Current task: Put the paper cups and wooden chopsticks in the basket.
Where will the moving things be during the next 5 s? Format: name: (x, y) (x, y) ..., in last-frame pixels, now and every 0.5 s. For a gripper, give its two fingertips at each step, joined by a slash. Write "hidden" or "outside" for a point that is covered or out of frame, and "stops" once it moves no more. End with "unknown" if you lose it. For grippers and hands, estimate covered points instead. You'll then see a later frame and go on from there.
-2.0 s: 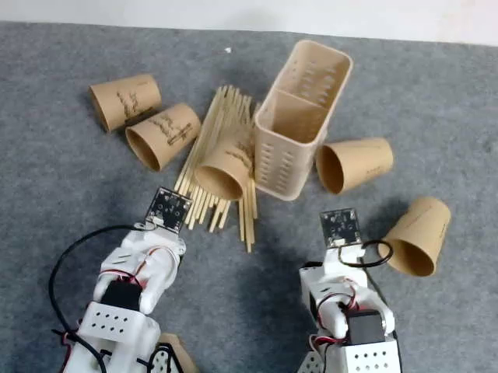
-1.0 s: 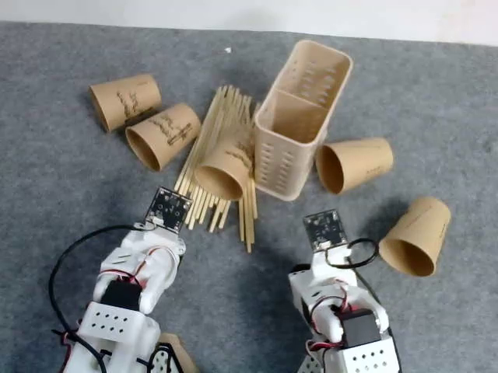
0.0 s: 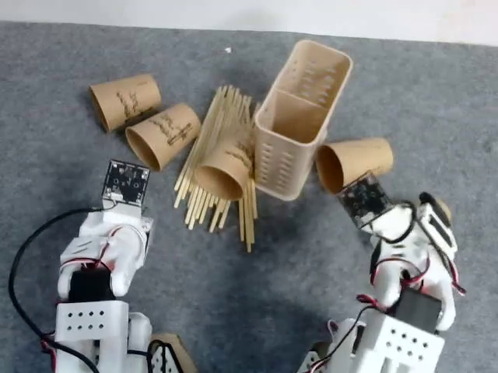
brown paper cup: (419, 237) (427, 241) (436, 245) (452, 251) (465, 256) (462, 256) (460, 255) (464, 256) stops
right gripper: (423, 196)/(389, 232) (437, 205)/(404, 241) (450, 214)/(419, 251) (461, 231)/(427, 264) (472, 247)/(432, 277) (490, 263)/(447, 291) (496, 240)/(439, 275) (495, 250)/(446, 279) (493, 260)/(453, 283) (493, 266)/(454, 288) (487, 263)/(447, 289)

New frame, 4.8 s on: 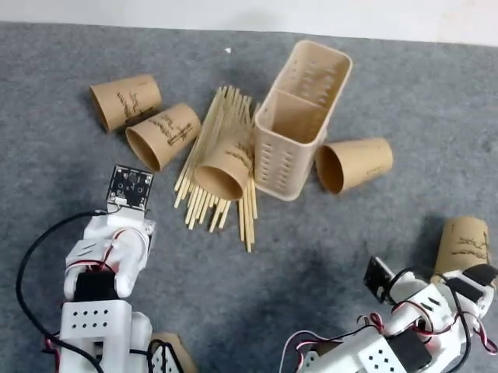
brown paper cup: (463, 256) (465, 256) (474, 257) (471, 257) (467, 257) (465, 256) (465, 256) (465, 251) (465, 246) hidden (357, 50)
right gripper: (494, 268)/(451, 292) (475, 256)/(440, 285) (449, 271)/(419, 292) (447, 270)/(440, 290) (444, 269)/(462, 287) (447, 274)/(477, 293) (452, 280)/(478, 300) (447, 258)/(464, 271) (458, 231)/(467, 239) (431, 137)/(440, 143) (356, 48)/(365, 50)

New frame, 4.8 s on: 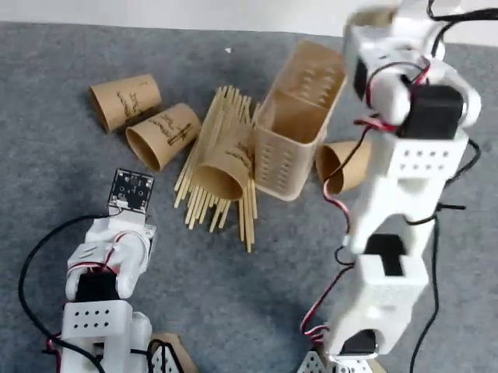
brown paper cup: (375, 44) (330, 59) (322, 66) (314, 66) (316, 72) hidden (316, 75) stops
right gripper: (373, 40)/(383, 44) (330, 60)/(339, 61) (325, 68)/(335, 69) (313, 68)/(326, 68) (308, 67)/(332, 66) (306, 62)/(335, 60) (290, 41)/(327, 45) (382, 73)/(409, 78) (381, 158)/(399, 142) (331, 185)/(349, 164) (356, 166)/(369, 158)

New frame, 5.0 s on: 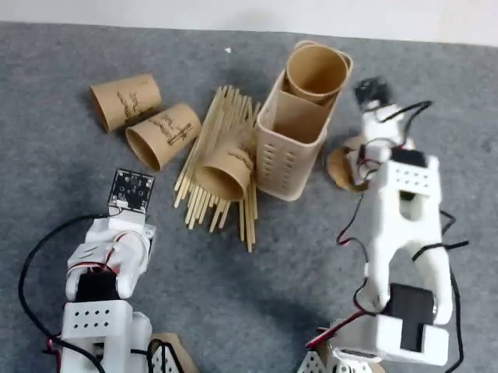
brown paper cup: (360, 162) (381, 151) (360, 132) (339, 112) (317, 93) (317, 81) (327, 75) (320, 72) stops
brown paper cup: (229, 164) (229, 164) (229, 164) (229, 164) (229, 164) (229, 164) (229, 164) (229, 164) (229, 162) (228, 160) (219, 140)
left gripper: (130, 243)/(141, 246) (130, 243)/(141, 246) (130, 243)/(141, 246) (130, 244)/(141, 246) (130, 244)/(141, 246) (130, 244)/(141, 246) (130, 244)/(141, 246) (121, 222)/(133, 225) (139, 198)/(153, 204) (176, 173)/(191, 183) (190, 141)/(204, 152)
right gripper: (356, 166)/(369, 158) (387, 144)/(395, 142) (373, 129)/(382, 127) (359, 114)/(368, 113) (345, 99)/(354, 98) (344, 87)/(352, 87) (352, 81)/(363, 82) (353, 98)/(374, 100) (353, 144)/(376, 146) (352, 209)/(371, 210) (352, 247)/(369, 248)

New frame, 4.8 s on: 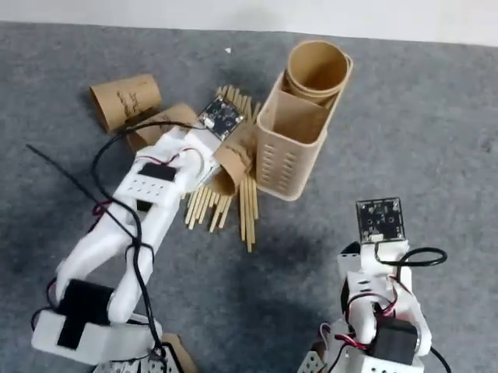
brown paper cup: (228, 159) (205, 112) (213, 86) (267, 90) (312, 91) (315, 81) (308, 86) (301, 90) (300, 92) (306, 84) (312, 71)
left gripper: (198, 159)/(215, 171) (178, 116)/(189, 123) (187, 91)/(194, 96) (240, 94)/(246, 99) (282, 92)/(288, 97) (280, 76)/(287, 83) (262, 95)/(271, 104) (244, 114)/(255, 125) (243, 116)/(256, 128) (266, 89)/(279, 101) (269, 65)/(283, 75)
right gripper: (352, 248)/(369, 249) (352, 245)/(369, 246) (350, 244)/(367, 246) (346, 246)/(362, 248) (342, 248)/(358, 249) (339, 247)/(355, 249) stops

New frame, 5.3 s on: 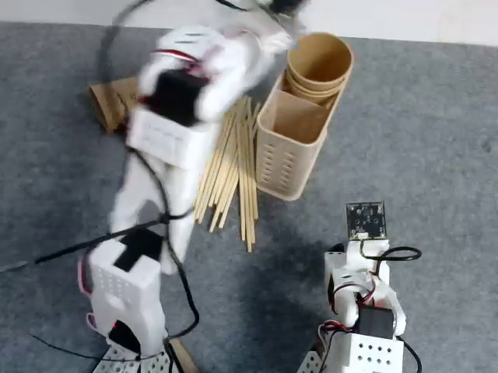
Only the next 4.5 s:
brown paper cup: hidden (163, 136) (163, 136) (176, 124) (184, 96) (176, 98) (184, 93) (187, 89) stops
left gripper: (254, 57)/(268, 66) (87, 99)/(104, 103) (109, 134)/(131, 140) (149, 113)/(170, 122) (165, 101)/(182, 108) (153, 81)/(172, 88) (162, 82)/(181, 90) (156, 87)/(174, 96) (148, 90)/(167, 93) (157, 91)/(171, 91)

